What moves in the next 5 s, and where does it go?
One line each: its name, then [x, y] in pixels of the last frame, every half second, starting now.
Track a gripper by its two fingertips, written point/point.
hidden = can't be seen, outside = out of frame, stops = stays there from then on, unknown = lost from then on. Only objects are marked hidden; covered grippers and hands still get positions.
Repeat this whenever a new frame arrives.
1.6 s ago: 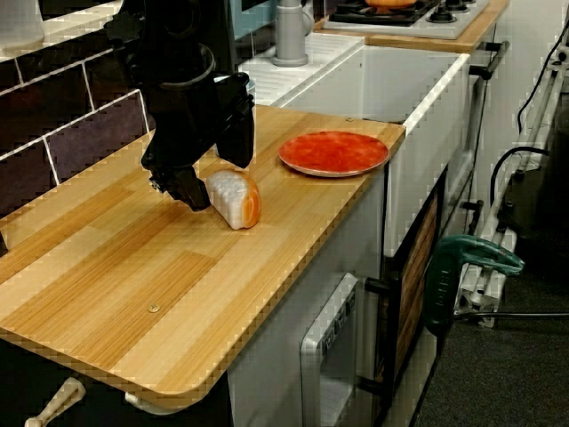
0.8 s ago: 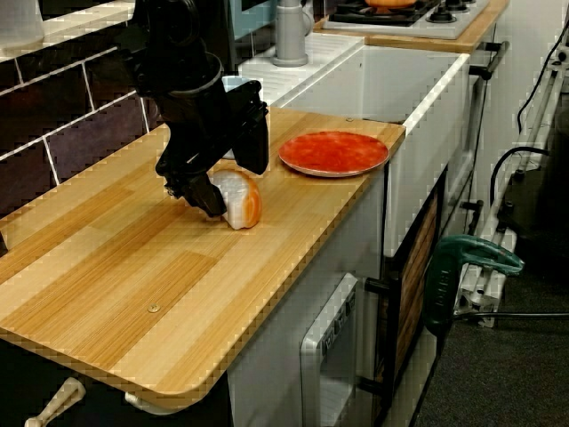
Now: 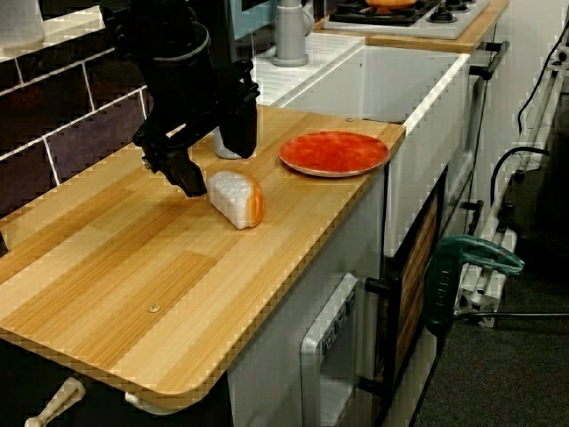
toy salmon sushi: [236, 198] [236, 198] [236, 198] [238, 198] [247, 195] [254, 192] [254, 192] [255, 192] [259, 192] stops
black robot gripper: [196, 194]/[245, 157] [190, 205]/[240, 167] [184, 216]/[235, 178] [178, 226]/[228, 189] [167, 235]/[216, 199] [161, 241]/[208, 205] [171, 239]/[219, 201] [181, 234]/[229, 196] [194, 224]/[243, 186] [207, 213]/[257, 177] [200, 213]/[251, 178]

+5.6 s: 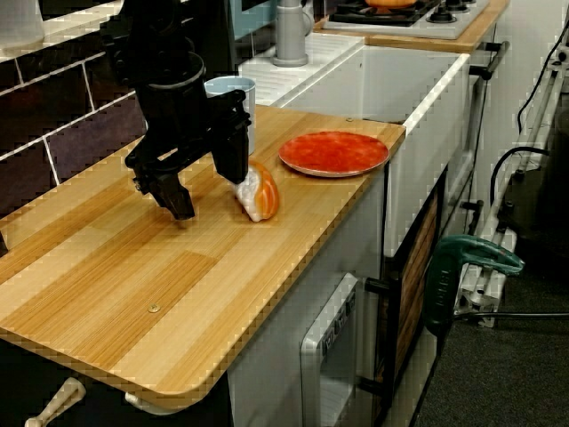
toy salmon sushi: [254, 190] [262, 192] [270, 193] [276, 194] stops
black robot gripper: [185, 217]/[237, 182] [182, 221]/[233, 185] [179, 225]/[228, 187] [175, 226]/[223, 187] [167, 218]/[215, 179] [168, 213]/[216, 175] [175, 210]/[223, 172] [182, 207]/[226, 169] [187, 204]/[221, 165] [193, 202]/[215, 160] [198, 194]/[217, 153]

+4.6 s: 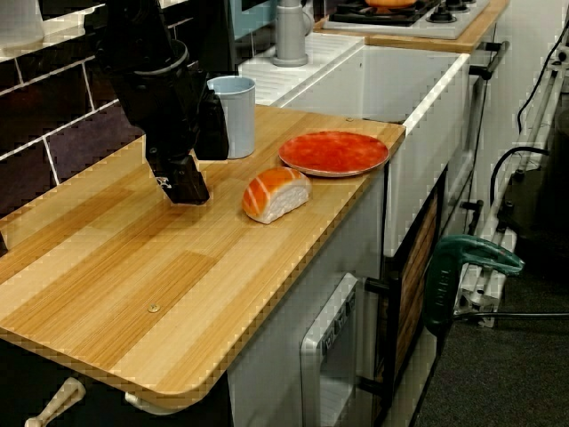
black robot gripper: [194, 201]/[214, 159] [199, 193]/[218, 152] [202, 187]/[222, 148] [200, 185]/[230, 147] [199, 182]/[237, 147] [196, 181]/[242, 147] [186, 181]/[237, 149] [177, 181]/[233, 151] [180, 181]/[237, 152] [187, 175]/[244, 150] [195, 165]/[253, 147]

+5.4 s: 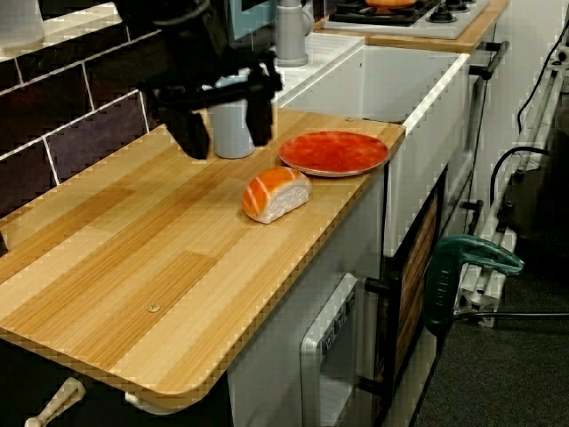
toy salmon sushi: [276, 194] [276, 194] [276, 194] [276, 194] [276, 194] [276, 194] [272, 193] [268, 192] [263, 191] [261, 178] [261, 158]
black robot gripper: [201, 157]/[260, 144] [218, 159]/[280, 150] [236, 160]/[299, 157] [242, 166]/[306, 165] [240, 175]/[305, 173] [231, 186]/[295, 183] [231, 191]/[295, 186] [233, 197]/[297, 191] [234, 211]/[296, 207] [235, 205]/[294, 200] [238, 185]/[292, 179]

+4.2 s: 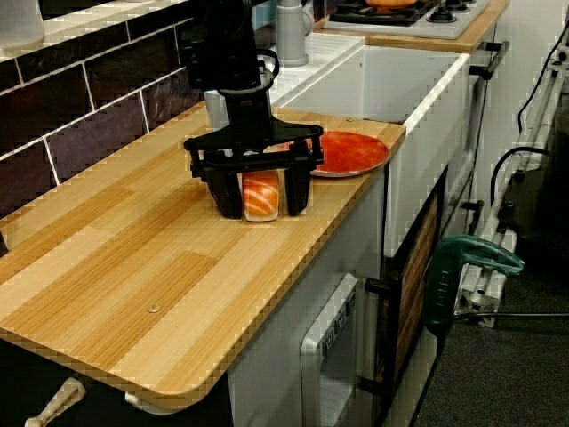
toy salmon sushi: [260, 190] [261, 170] [261, 150] [274, 131] [294, 111] [305, 127] [317, 142] [320, 149] stops
black robot gripper: [234, 217]/[295, 213] [236, 197]/[293, 192] [239, 177]/[291, 170] [252, 157]/[301, 150] [273, 136]/[320, 131] [281, 145]/[332, 139] [289, 155]/[344, 146] [287, 155]/[343, 144] [277, 148]/[335, 135] [268, 139]/[327, 123] [264, 119]/[321, 103]

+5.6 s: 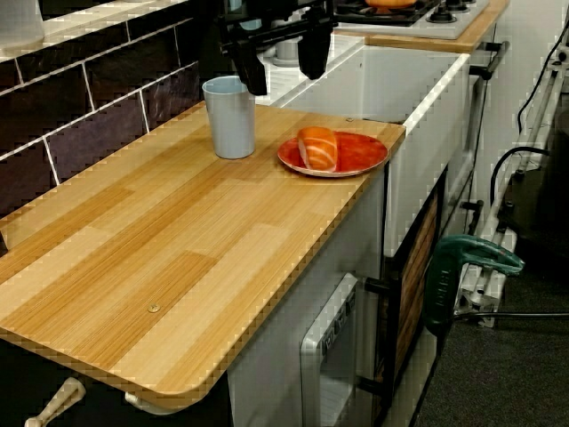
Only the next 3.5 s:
black robot gripper: [259, 94]/[314, 78] [265, 73]/[319, 60] [268, 69]/[323, 59] [264, 76]/[318, 67] [260, 83]/[312, 75] [250, 94]/[303, 87] [241, 105]/[294, 99] [234, 114]/[286, 109]

